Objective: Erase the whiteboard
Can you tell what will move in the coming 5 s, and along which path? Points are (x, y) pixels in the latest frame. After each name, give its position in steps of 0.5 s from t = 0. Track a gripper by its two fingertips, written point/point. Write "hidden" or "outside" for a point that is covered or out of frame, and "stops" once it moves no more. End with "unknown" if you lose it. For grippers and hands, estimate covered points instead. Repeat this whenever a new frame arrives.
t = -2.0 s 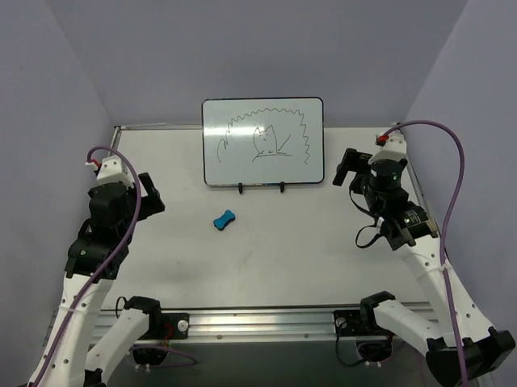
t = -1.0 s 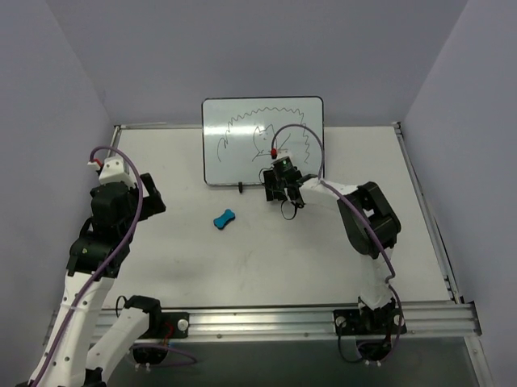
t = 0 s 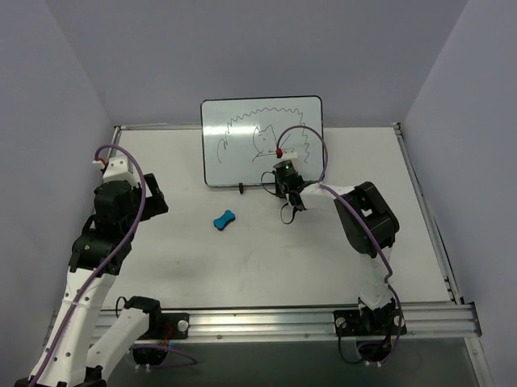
whiteboard: (263, 141) (268, 152) (272, 160) (275, 168) (275, 168) (275, 168) (275, 168) (275, 167) (275, 167) (271, 161) (268, 155)
left gripper: (168, 210)/(152, 174) (168, 210)/(153, 174) (178, 177)/(157, 145) (188, 141)/(161, 114) (212, 139)/(187, 113) (221, 137)/(211, 131) (225, 136)/(221, 135) (229, 140)/(226, 139) (229, 138)/(226, 138) (225, 132)/(222, 132) (221, 128)/(218, 128)
right gripper: (279, 192)/(282, 185) (283, 205)/(287, 198) (286, 215)/(287, 200) (287, 224)/(287, 200) (287, 224)/(287, 200) (289, 224)/(288, 201) (289, 224)/(288, 200) (288, 224)/(287, 199) (285, 225)/(284, 198) (277, 222)/(276, 193) (249, 225)/(250, 200)

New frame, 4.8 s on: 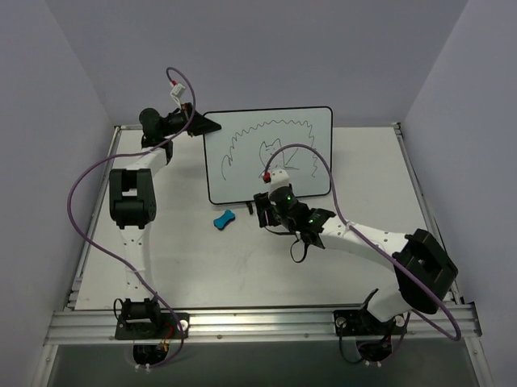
right gripper: (261, 225)/(257, 197) (224, 226)/(237, 206) (215, 226)/(230, 211) (215, 225)/(229, 210) (215, 226)/(229, 211) (219, 226)/(231, 212) (221, 225)/(231, 212) (220, 220)/(230, 206) (220, 222)/(230, 209) stops

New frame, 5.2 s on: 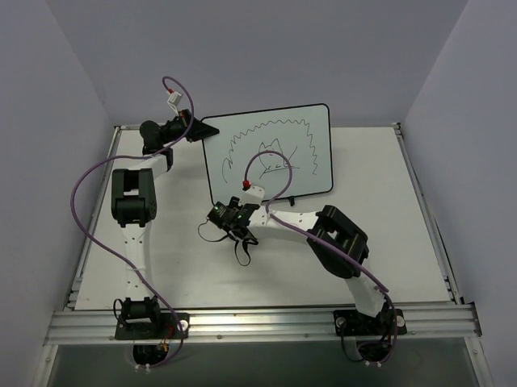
right gripper: (221, 223)/(230, 212) (221, 223)/(229, 213) (221, 223)/(229, 213) (220, 222)/(227, 214) (218, 222)/(225, 214) (217, 222)/(223, 214) (220, 218)/(227, 211) (241, 197)/(248, 191) (268, 164)/(275, 159) (266, 148)/(274, 144) (266, 137)/(274, 134)

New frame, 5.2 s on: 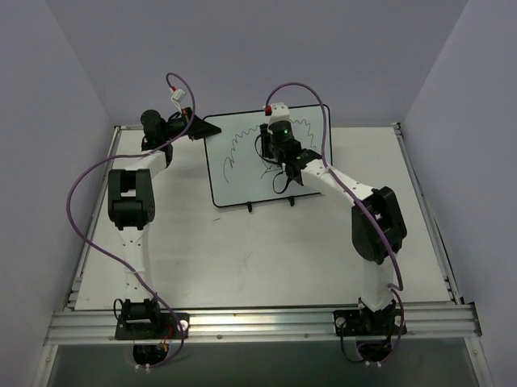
right gripper: (266, 134)/(274, 131) (253, 128)/(261, 126) (234, 136)/(242, 132) (235, 142)/(243, 139) (231, 147)/(239, 143) (233, 139)/(241, 135) (225, 177)/(232, 172) (221, 167)/(229, 162) (224, 169)/(232, 164) (241, 147)/(249, 143) (278, 117)/(284, 112)

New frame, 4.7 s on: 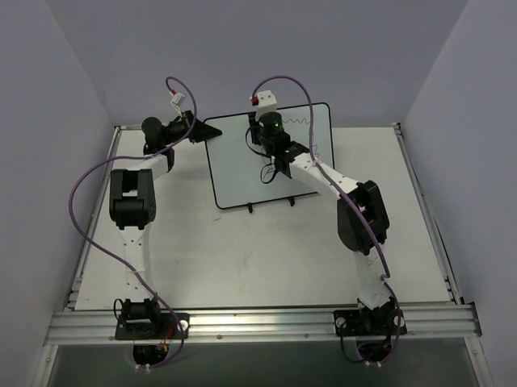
blue bone-shaped eraser: hidden hidden (295, 113) (308, 121) (316, 136) (319, 159) (312, 173) (276, 169) (289, 162) (282, 161) (259, 176)
right gripper: (254, 123)/(262, 119) (299, 113)/(303, 106) (292, 116)/(296, 109) (305, 124)/(310, 117) (313, 139)/(319, 132) (317, 163)/(322, 155) (310, 177)/(316, 169) (273, 173)/(278, 165) (287, 166)/(292, 158) (279, 165)/(284, 157) (256, 180)/(260, 172)

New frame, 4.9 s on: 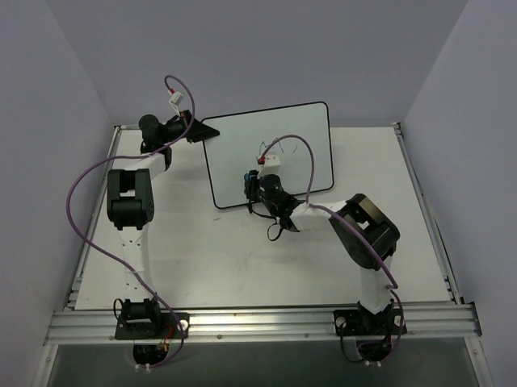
blue bone-shaped eraser: (251, 180) (289, 159) (296, 144) (263, 145) (264, 143) (308, 135) (238, 152) hidden hidden (238, 143) (293, 146)
right gripper: (249, 184)/(253, 176) (287, 163)/(291, 155) (292, 148)/(297, 139) (261, 149)/(264, 141) (262, 147)/(266, 139) (305, 138)/(309, 131) (238, 156)/(241, 147) (244, 154)/(247, 146) (251, 153)/(254, 145) (237, 148)/(240, 140) (291, 150)/(296, 142)

